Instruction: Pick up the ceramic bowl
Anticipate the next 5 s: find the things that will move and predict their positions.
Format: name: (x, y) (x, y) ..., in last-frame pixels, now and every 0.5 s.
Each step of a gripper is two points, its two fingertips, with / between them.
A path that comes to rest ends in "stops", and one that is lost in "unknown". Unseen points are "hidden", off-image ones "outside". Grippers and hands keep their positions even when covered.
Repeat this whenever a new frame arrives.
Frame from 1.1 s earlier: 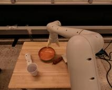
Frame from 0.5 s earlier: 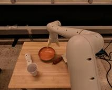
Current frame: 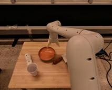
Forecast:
orange ceramic bowl: (47, 54) (47, 54) (47, 54) (47, 54) (47, 54) (47, 54) (47, 54) (47, 54) (47, 53) (46, 52) (46, 49)
robot's right gripper: (47, 48)/(58, 47) (47, 48)/(58, 47) (47, 48)/(58, 47) (47, 48)/(58, 47) (49, 52)/(59, 51) (49, 54)/(59, 53) (49, 55)/(59, 55) (51, 56)/(56, 56) (54, 55)/(54, 55) (53, 51)/(54, 51) (53, 47)/(54, 47)

